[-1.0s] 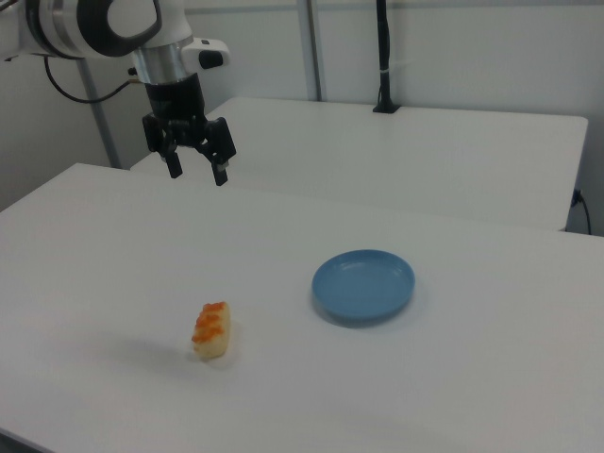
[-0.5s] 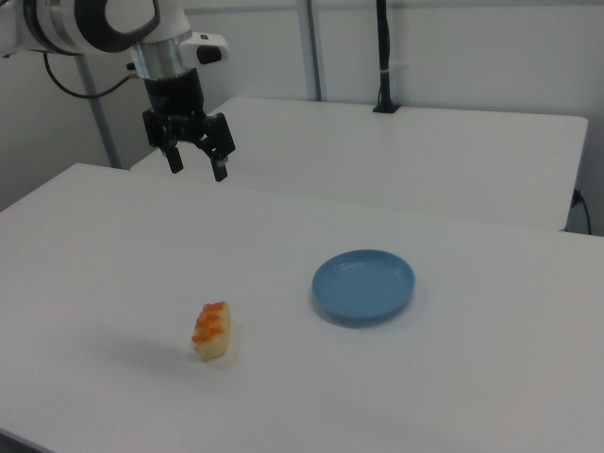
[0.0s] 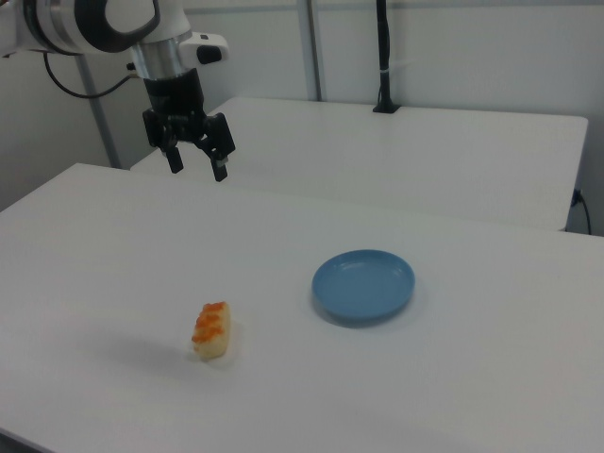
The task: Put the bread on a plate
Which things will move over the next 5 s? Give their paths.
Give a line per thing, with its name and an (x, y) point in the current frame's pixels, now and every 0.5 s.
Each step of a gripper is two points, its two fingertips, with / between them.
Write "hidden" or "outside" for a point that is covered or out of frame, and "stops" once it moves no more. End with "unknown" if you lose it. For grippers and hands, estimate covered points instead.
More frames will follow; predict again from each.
orange-topped bread: (211, 330) (211, 330) (211, 330) (211, 330) (211, 330) (211, 330) (211, 330) (208, 315) (204, 291) (216, 266) (251, 238)
gripper: (223, 179)/(182, 172) (221, 177)/(181, 170) (220, 175)/(180, 168) (213, 192)/(173, 185) (203, 248)/(159, 245) (217, 303)/(173, 307) (231, 320)/(189, 324) (233, 330)/(201, 333) (222, 327)/(215, 327) (190, 227)/(183, 227) (219, 189)/(214, 188)

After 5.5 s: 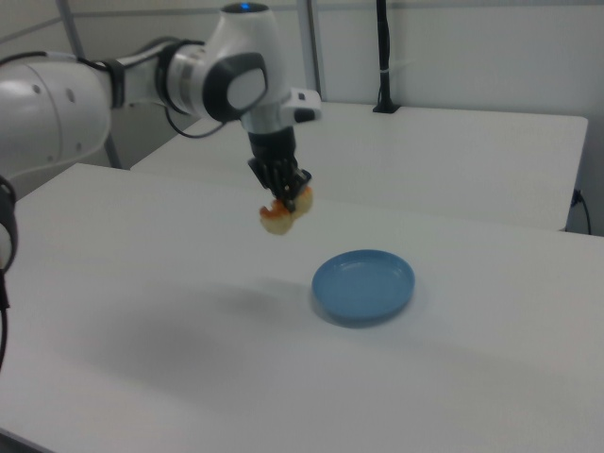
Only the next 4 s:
orange-topped bread: (286, 210) (318, 236) (350, 262) (363, 273) stops
gripper: (292, 213)/(288, 211) (343, 253)/(339, 251) (368, 273)/(357, 265) (378, 273)/(352, 257) (343, 202)/(313, 187) (236, 149)/(201, 139) (206, 158)/(167, 150) (215, 160)/(176, 152) (227, 171)/(188, 162)

